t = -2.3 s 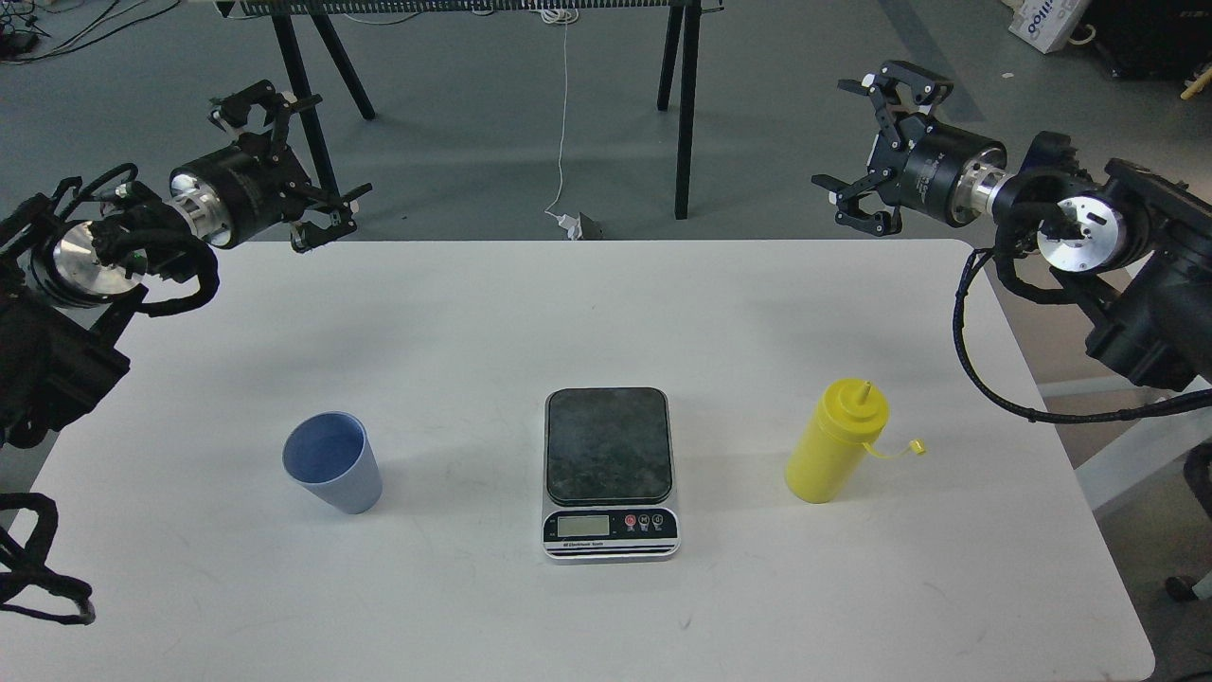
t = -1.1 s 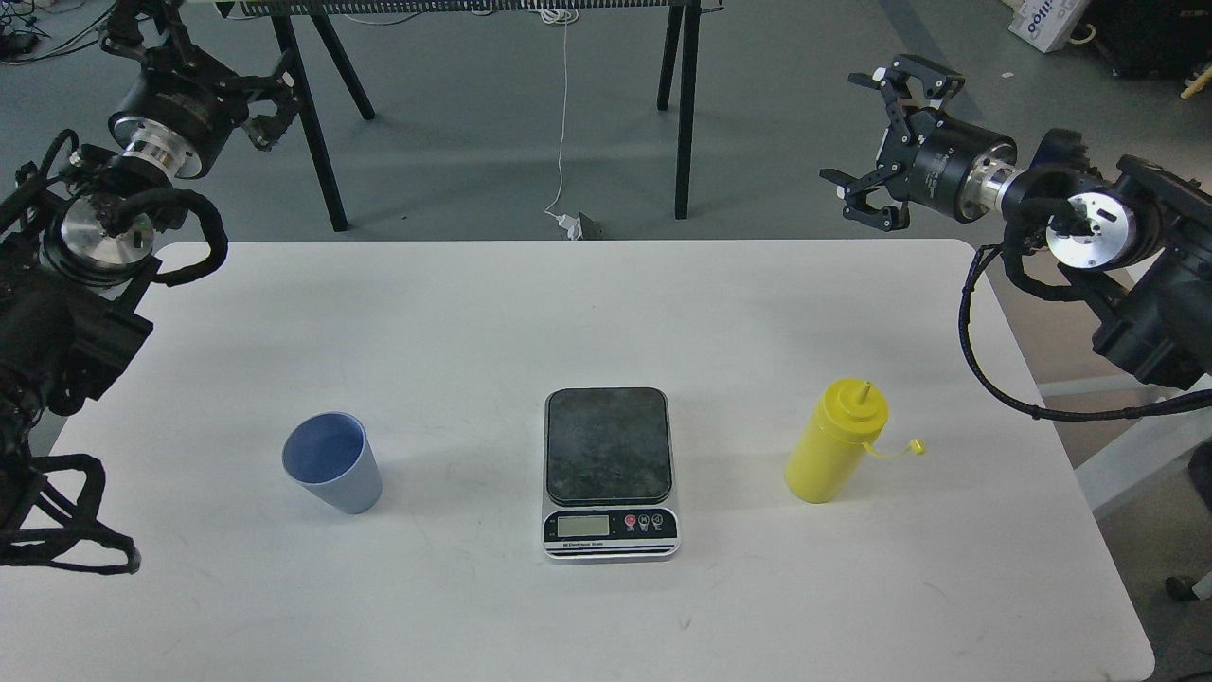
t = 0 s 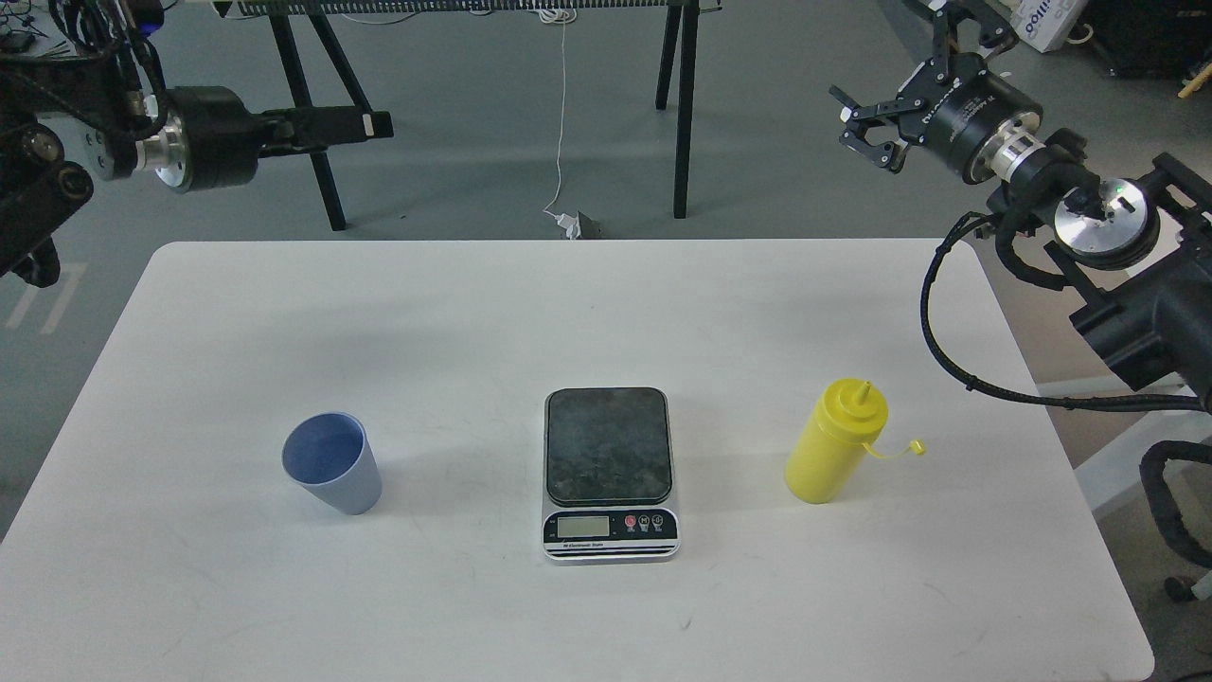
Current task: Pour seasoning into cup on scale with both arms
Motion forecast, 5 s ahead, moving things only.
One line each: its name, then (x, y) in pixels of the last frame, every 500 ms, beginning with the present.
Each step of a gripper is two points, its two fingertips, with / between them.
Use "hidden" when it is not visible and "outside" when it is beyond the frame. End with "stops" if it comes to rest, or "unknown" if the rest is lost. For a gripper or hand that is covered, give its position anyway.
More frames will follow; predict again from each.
blue plastic cup: (333, 462) (333, 462) (333, 462) (333, 462) (333, 462) (333, 462) (340, 457) (346, 451) (535, 373) (620, 397) (608, 419)
robot's left gripper: (392, 127)/(336, 135) (379, 355)/(327, 317) (330, 402)/(275, 370) (324, 423)/(269, 393) (333, 450)/(279, 421) (352, 455)/(321, 437) (341, 464)/(337, 461) (340, 441)/(337, 439) (515, 304)/(512, 302) (630, 400)/(628, 396) (607, 410)/(605, 406)
robot's right gripper: outside/(841, 83) (910, 9)/(842, 91) (912, 26)/(845, 106) (913, 43)/(847, 121) (911, 50)/(846, 127) (918, 56)/(853, 132) (926, 45)/(859, 122) outside/(826, 20) outside outside/(732, 5) outside/(730, 12)

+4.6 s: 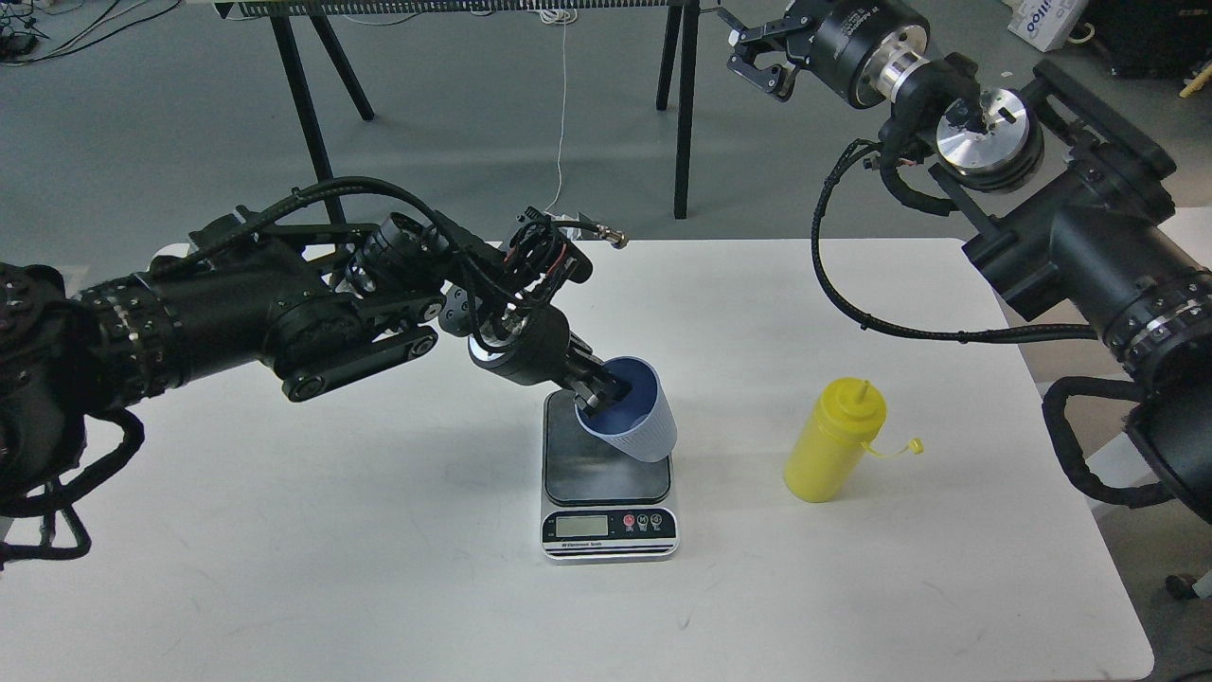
blue plastic cup: (627, 409) (600, 422) (611, 419) (631, 419) stops
robot's left gripper: (624, 398)/(622, 394) (602, 413)/(598, 407) (608, 421)/(589, 393) (614, 380)/(571, 333) (595, 189)/(539, 189) (557, 197)/(510, 218) (576, 233)/(531, 255) (547, 244)/(505, 269) (543, 254)/(501, 279) (523, 255)/(481, 281) (517, 266)/(475, 293)
robot's right gripper: outside/(729, 4) outside/(730, 14) outside/(733, 32) outside/(727, 40) outside (1143, 56)/(1042, 94) (1081, 331)/(1003, 369) (949, 480)/(886, 519) (912, 483)/(850, 519) (876, 454)/(815, 492) (851, 434)/(793, 469)

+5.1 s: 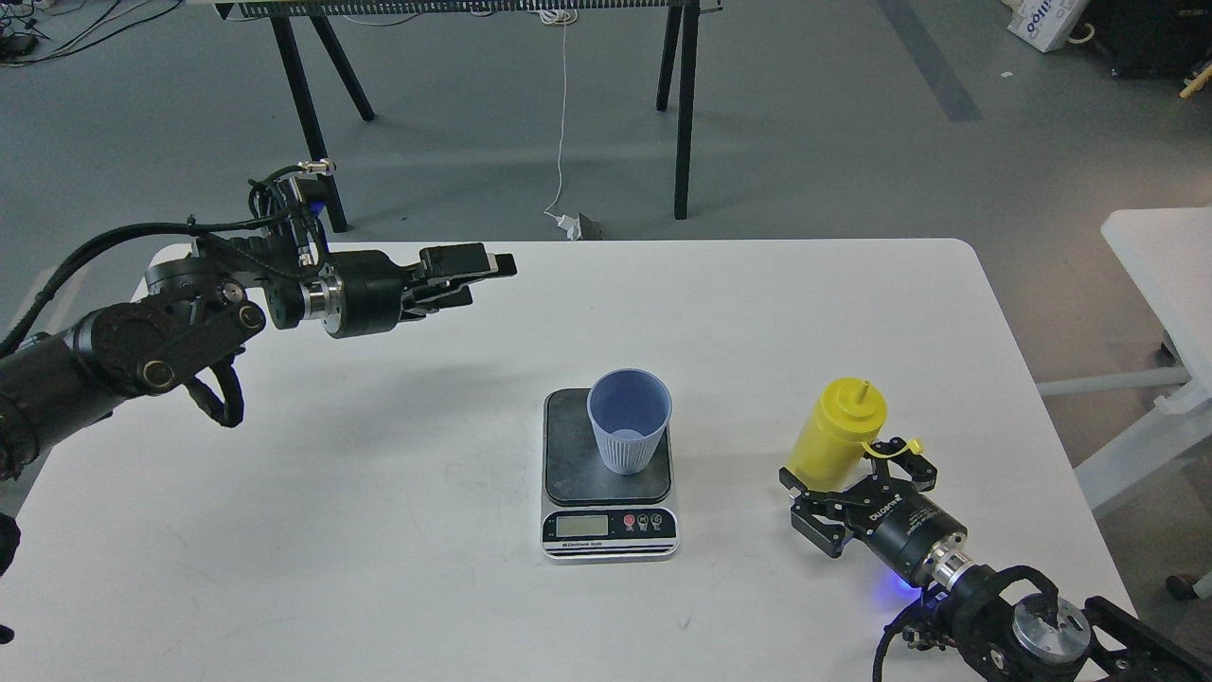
yellow squeeze bottle: (837, 439) (826, 375) (725, 161) (632, 184) (659, 214) (665, 252) (665, 233) (854, 89) (963, 260) (910, 372) (885, 388)
robot's left gripper: (514, 270)/(473, 296) (510, 276)/(470, 303) (500, 243)/(465, 278) (386, 184)/(384, 246) (377, 198)/(376, 260) (379, 199)/(378, 261) (377, 203)/(375, 264) (307, 173)/(305, 236) (284, 148)/(283, 212) stops
robot's right gripper: (843, 432)/(788, 465) (798, 400)/(798, 400) (744, 149)/(744, 149) (643, 144)/(643, 145) (653, 179)/(653, 179) (656, 209)/(656, 209) (664, 193)/(665, 193) (828, 96)/(828, 97) (921, 268)/(918, 269) (884, 373)/(868, 377) (904, 379)/(838, 397)

